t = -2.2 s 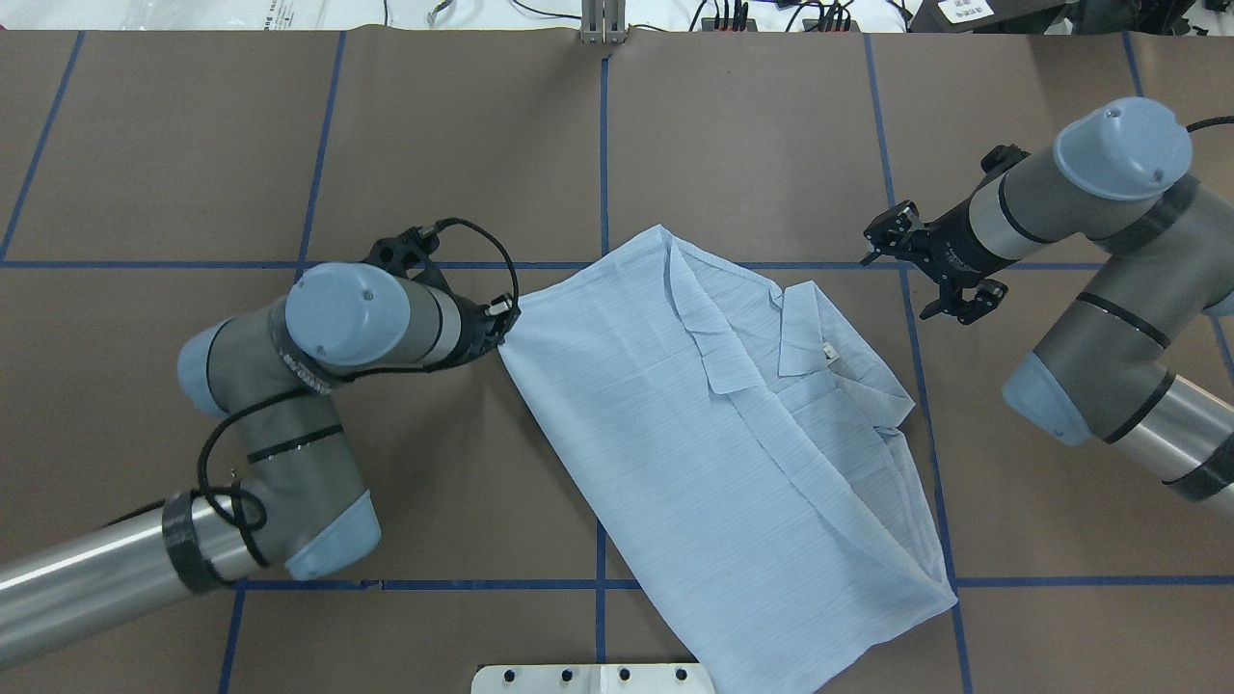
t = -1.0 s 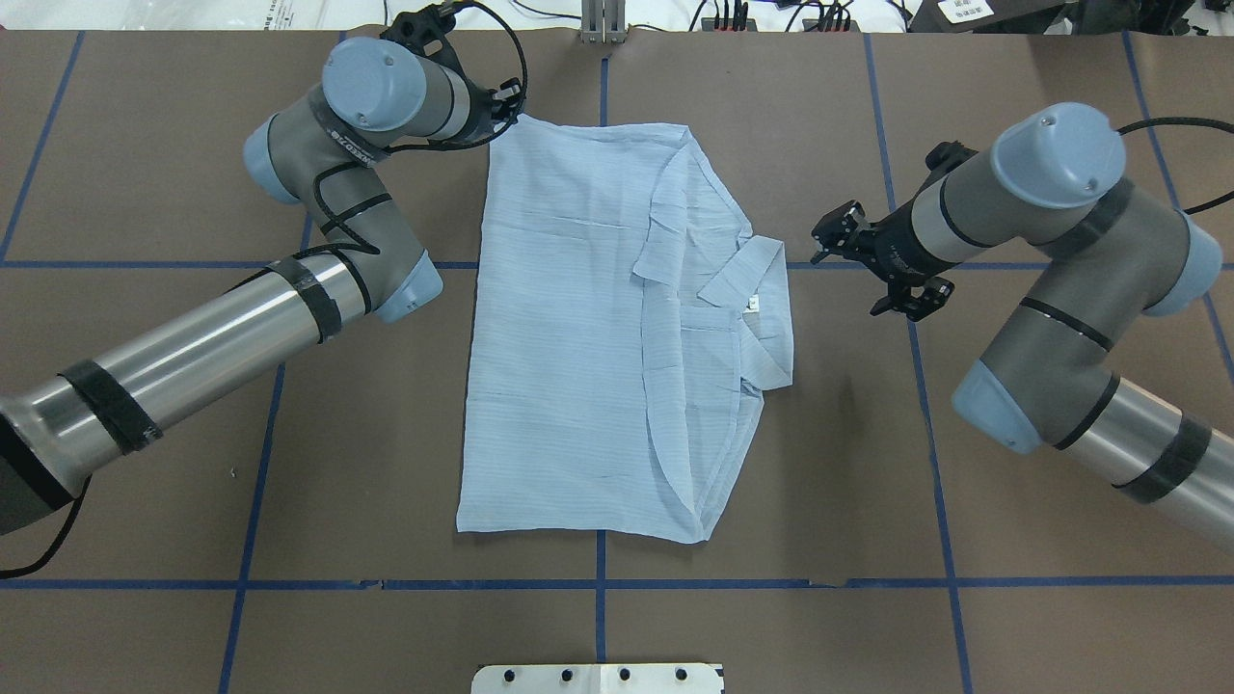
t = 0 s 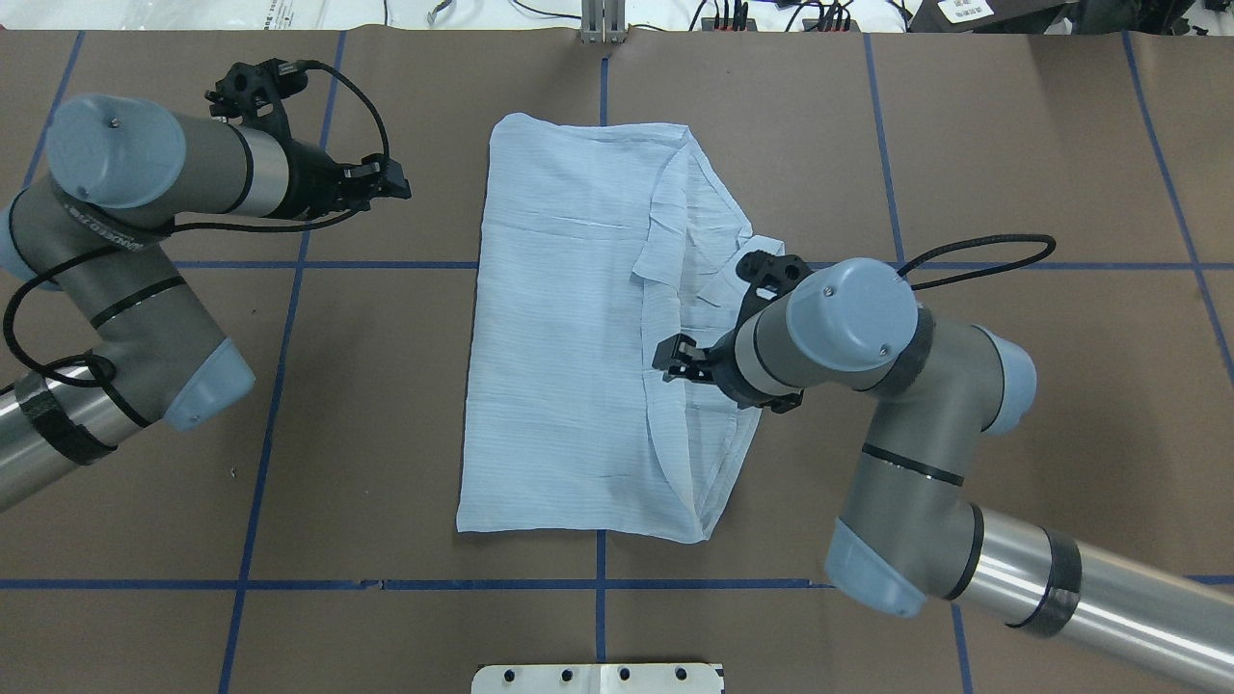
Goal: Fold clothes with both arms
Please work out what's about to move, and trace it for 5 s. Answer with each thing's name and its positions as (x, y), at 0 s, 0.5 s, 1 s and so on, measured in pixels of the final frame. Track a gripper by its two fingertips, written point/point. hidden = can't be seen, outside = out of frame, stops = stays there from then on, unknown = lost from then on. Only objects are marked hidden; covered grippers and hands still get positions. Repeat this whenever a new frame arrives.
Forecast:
robot's left gripper: (364, 201)/(402, 191) (344, 213)/(383, 203) (341, 218)/(380, 208) (343, 219)/(382, 209) (346, 218)/(386, 207) (350, 216)/(390, 205) (353, 217)/(392, 205) (353, 216)/(392, 204) stops
robot's right gripper: (665, 385)/(735, 406) (640, 460)/(716, 450) (652, 483)/(723, 461) (680, 481)/(748, 455) (767, 479)/(838, 452) (787, 473)/(859, 448) (726, 450)/(804, 458) (678, 446)/(731, 503) (664, 450)/(701, 516) (659, 471)/(696, 537) (664, 482)/(700, 545)

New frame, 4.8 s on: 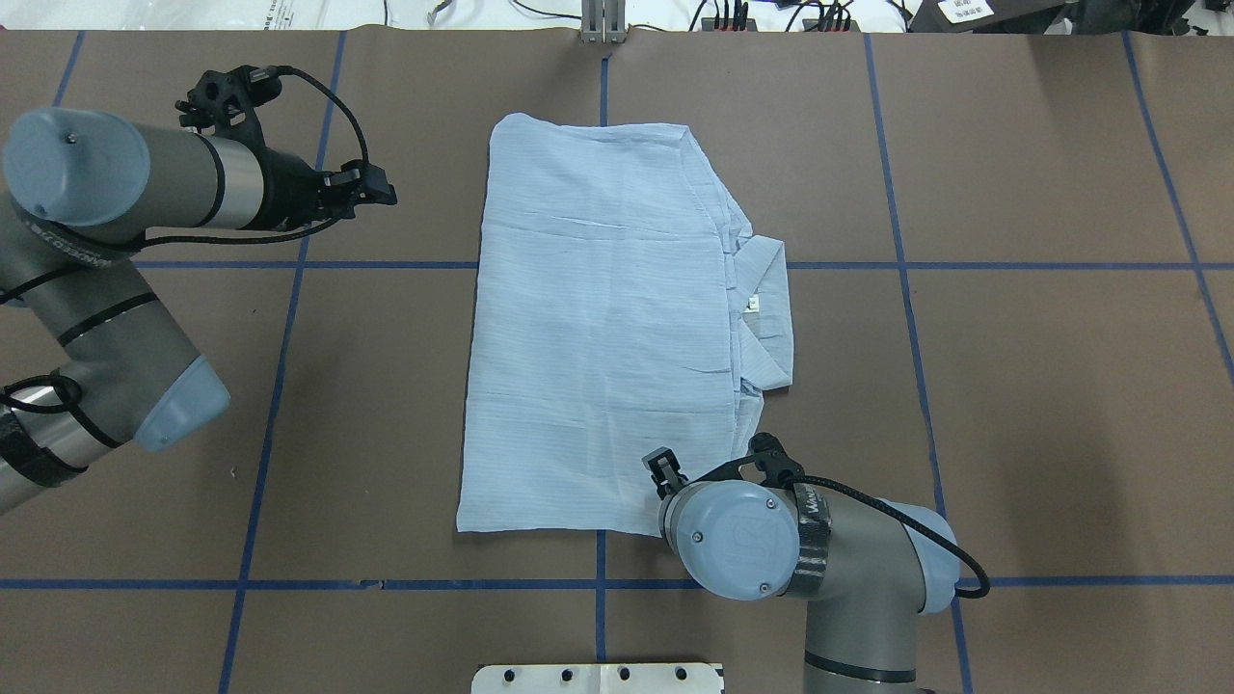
robot's left gripper: (354, 207)/(394, 195) (353, 205)/(393, 192) (352, 201)/(392, 188) (347, 203)/(386, 190) (348, 206)/(387, 193) (407, 308)/(442, 288) (453, 488)/(489, 464) (470, 555)/(505, 531) (477, 549)/(510, 527) (473, 536)/(506, 514) (470, 538)/(504, 516)
robot's right gripper: (662, 479)/(699, 544) (665, 484)/(699, 543) (666, 483)/(695, 535) (667, 485)/(682, 512) (670, 497)/(671, 498) (674, 495)/(674, 496) (687, 497)/(688, 498) stops

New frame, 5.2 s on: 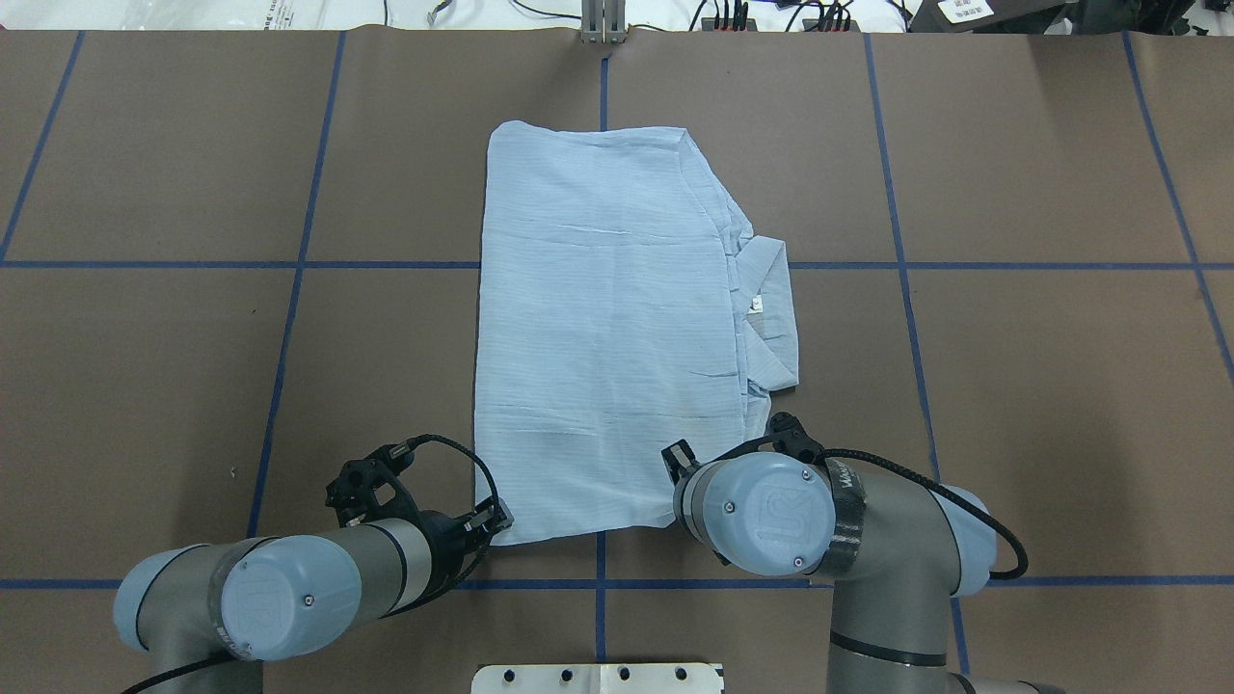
robot's left gripper: (471, 538)/(504, 517) (490, 529)/(502, 522) (511, 533)/(512, 532) (514, 502)/(514, 502) (485, 299)/(485, 299) (486, 238)/(487, 238) (453, 203)/(471, 189) (412, 192)/(445, 175) (263, 157)/(303, 154) (37, 133)/(80, 147) outside
robot's right gripper: (688, 498)/(689, 499) (688, 498)/(688, 499) (696, 522)/(697, 524) (733, 536)/(734, 538) (703, 350)/(704, 351) (664, 243)/(666, 245) (662, 179)/(683, 201) (739, 139)/(792, 181) (901, 158)/(967, 183) (1096, 165)/(1166, 178) outside

